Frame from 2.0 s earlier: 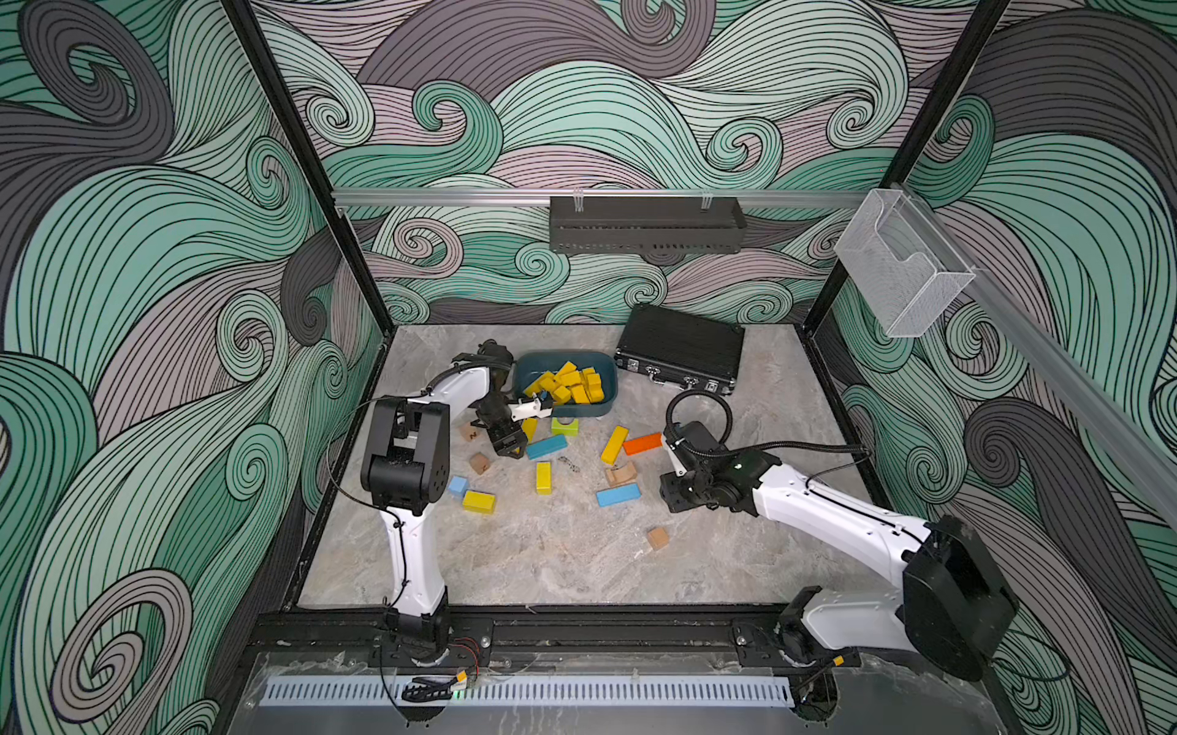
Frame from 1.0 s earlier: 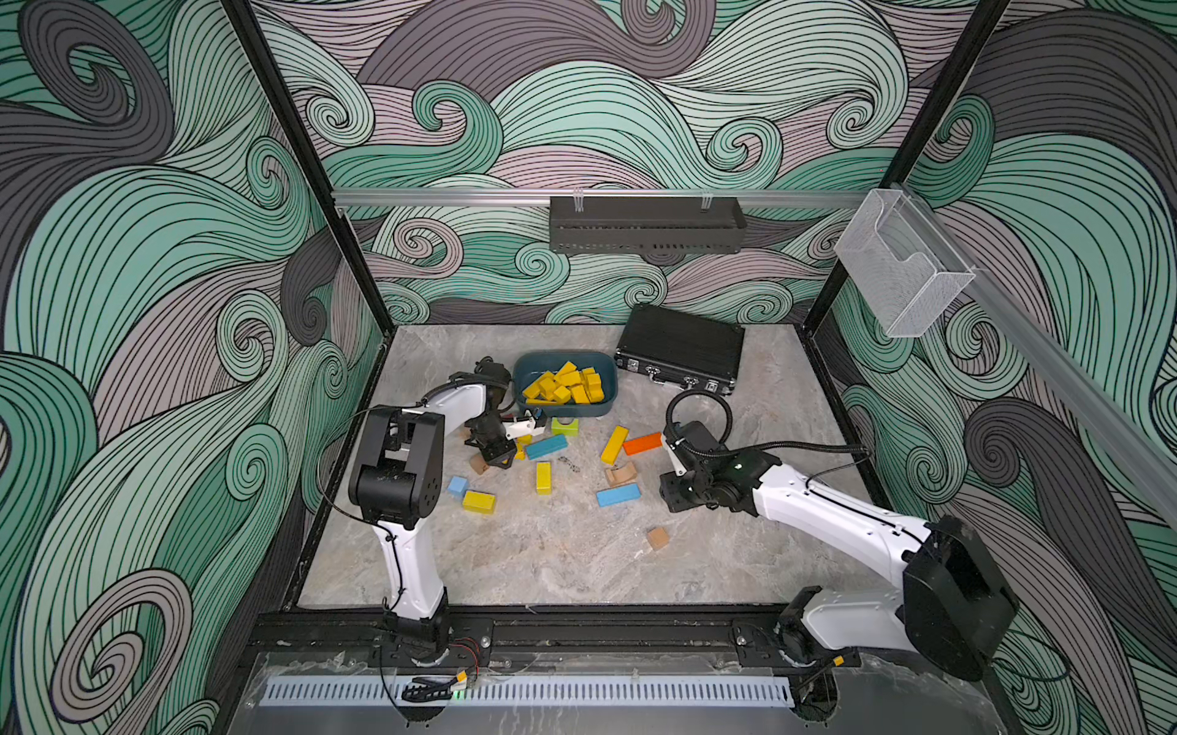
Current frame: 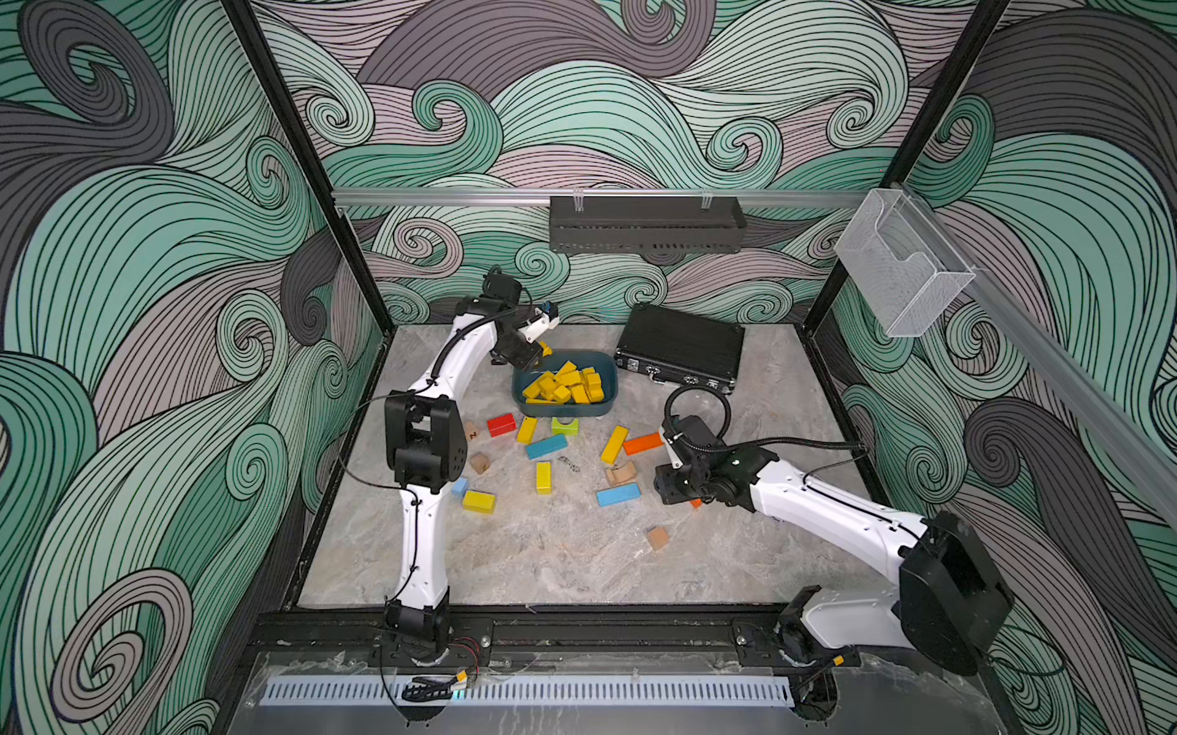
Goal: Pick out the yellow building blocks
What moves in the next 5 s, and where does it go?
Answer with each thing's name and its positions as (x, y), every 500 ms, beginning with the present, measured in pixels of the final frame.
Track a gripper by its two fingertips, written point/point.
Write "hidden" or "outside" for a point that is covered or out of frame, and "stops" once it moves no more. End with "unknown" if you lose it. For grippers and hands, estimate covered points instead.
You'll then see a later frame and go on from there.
small yellow block: (546, 349) hidden (544, 384) stops
robot's left gripper: (533, 358)/(541, 365) (544, 376)/(556, 387) (528, 356)/(549, 374) (464, 368)/(506, 396) (425, 438)/(472, 458) (434, 458)/(478, 477) (434, 461)/(478, 481) (436, 467)/(479, 486) stops
robot's right gripper: (655, 486)/(674, 482) (655, 485)/(674, 481) (641, 470)/(661, 466) (631, 469)/(650, 465) (618, 458)/(637, 455) (600, 440)/(620, 438) (602, 448)/(622, 447) (601, 450)/(621, 449) (600, 445)/(619, 443) (610, 448)/(622, 446) (608, 460)/(619, 457)

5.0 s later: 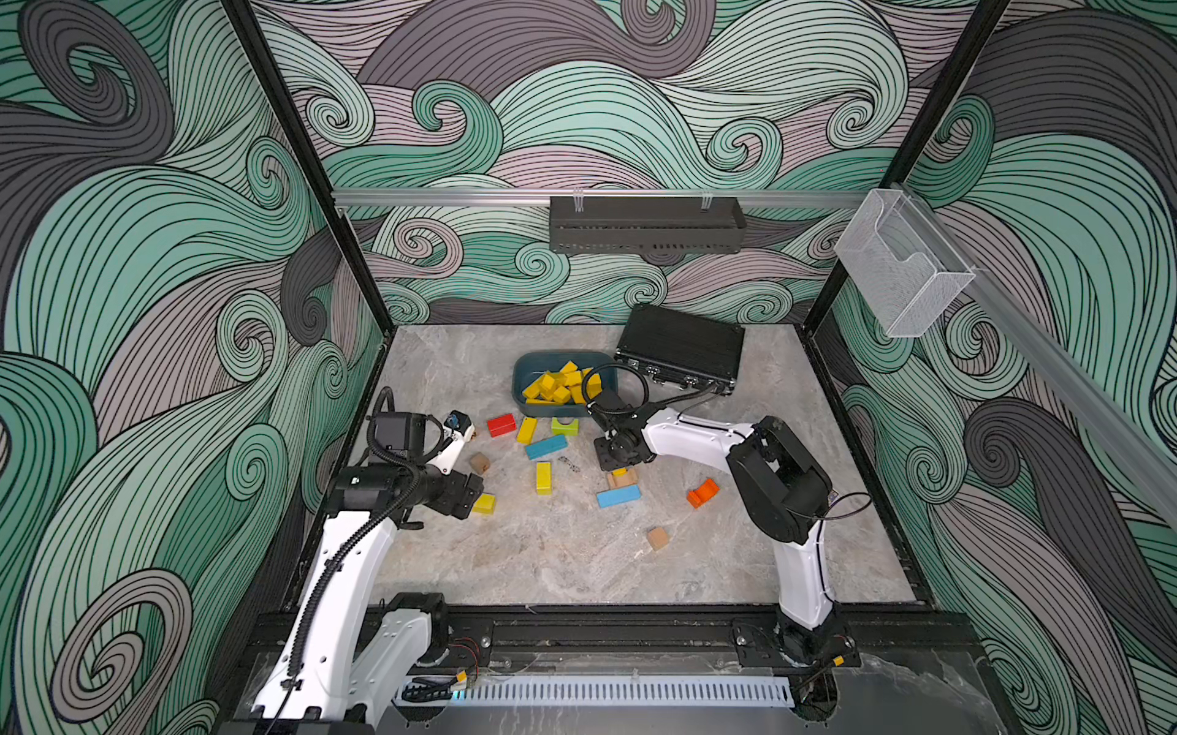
long yellow block: (616, 461) (614, 461) (604, 436) (585, 381) (585, 369) (581, 386) stops
robot's left gripper: (436, 470)/(480, 490) (438, 472)/(481, 491) (440, 471)/(482, 491) (439, 472)/(480, 493) (437, 474)/(479, 496) (439, 474)/(481, 496) (462, 438)/(498, 458) (509, 426)/(537, 443) (517, 422)/(540, 436) (519, 429)/(538, 440) (523, 428)/(532, 433)
robot's right gripper: (608, 460)/(619, 457) (605, 461)/(616, 458) (590, 435)/(601, 431) (573, 379)/(583, 376) (587, 366)/(597, 363) (584, 374)/(595, 371) (595, 376)/(612, 370) (639, 410)/(658, 405) (662, 436)/(681, 432) (665, 443)/(684, 439) (669, 445)/(689, 441)

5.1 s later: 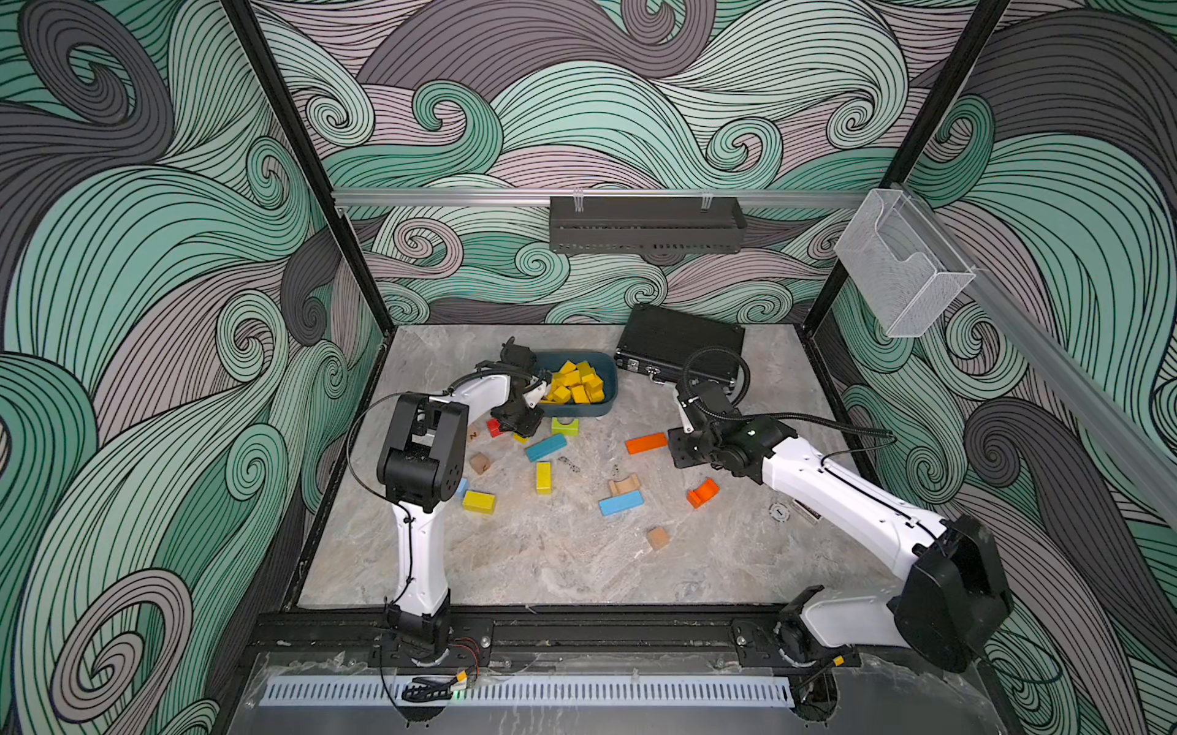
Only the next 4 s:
yellow rectangular block: (524, 432) hidden hidden (535, 388) stops
robot's left gripper: (522, 427)/(532, 433) (515, 414)/(526, 420) (536, 365)/(547, 371) (542, 371)/(553, 377) (532, 363)/(559, 377) (442, 403)/(489, 407) (450, 433)/(492, 438) (440, 428)/(483, 428) (440, 428)/(483, 428)
robot's right gripper: (669, 445)/(689, 441) (670, 444)/(690, 440) (676, 453)/(696, 450) (697, 471)/(718, 469) (706, 472)/(747, 471) (708, 453)/(755, 451) (744, 439)/(794, 443) (739, 427)/(782, 432) (729, 421)/(772, 422)

